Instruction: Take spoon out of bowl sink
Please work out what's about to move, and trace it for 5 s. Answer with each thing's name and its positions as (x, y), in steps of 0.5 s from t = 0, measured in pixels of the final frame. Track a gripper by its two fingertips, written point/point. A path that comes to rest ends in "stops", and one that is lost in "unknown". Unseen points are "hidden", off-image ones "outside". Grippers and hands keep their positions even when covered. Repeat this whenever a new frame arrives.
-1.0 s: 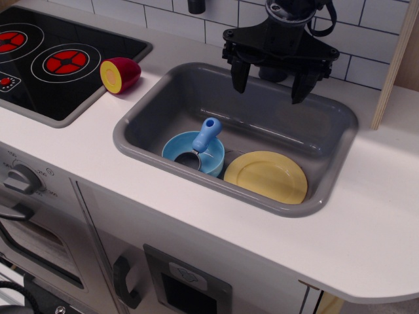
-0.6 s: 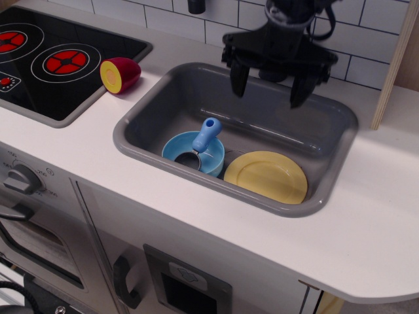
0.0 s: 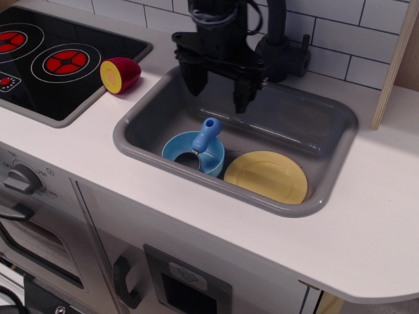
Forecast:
gray spoon with blue handle: (198, 147) (198, 147) (198, 147) (199, 148) (195, 142) (203, 93) (227, 98) (245, 117) (238, 122) (232, 125) (227, 129)
black robot gripper: (196, 95)/(240, 113) (195, 111)/(233, 132) (192, 128)/(228, 150) (198, 134)/(221, 147) (196, 128)/(217, 139) (195, 76)/(221, 81) (213, 84)/(236, 82) (227, 107)/(244, 98) (218, 114)/(235, 101) (201, 109)/(226, 92) (184, 103)/(216, 83)

